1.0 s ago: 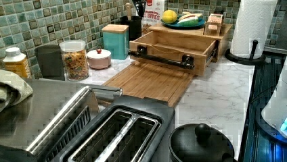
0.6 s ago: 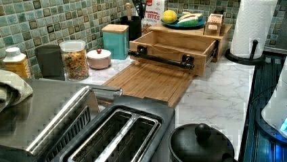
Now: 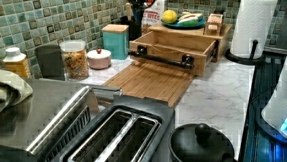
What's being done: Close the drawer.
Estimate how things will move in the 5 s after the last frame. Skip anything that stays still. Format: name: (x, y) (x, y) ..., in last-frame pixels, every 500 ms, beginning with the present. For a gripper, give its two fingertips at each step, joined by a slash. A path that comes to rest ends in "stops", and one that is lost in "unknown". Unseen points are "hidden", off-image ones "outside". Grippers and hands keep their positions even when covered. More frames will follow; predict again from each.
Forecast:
wooden drawer with black handle: (173, 51) (173, 51) (173, 51) (173, 51) (173, 51) (175, 50) (178, 48) (185, 42) (187, 40) stops
black robot gripper: (138, 25)/(136, 23) (137, 37)/(135, 36) (135, 48)/(134, 47) (146, 60)/(144, 59) (150, 68)/(148, 67) (157, 65)/(155, 64) (161, 62)/(158, 61) (171, 53)/(169, 52) (174, 50)/(172, 49) stops

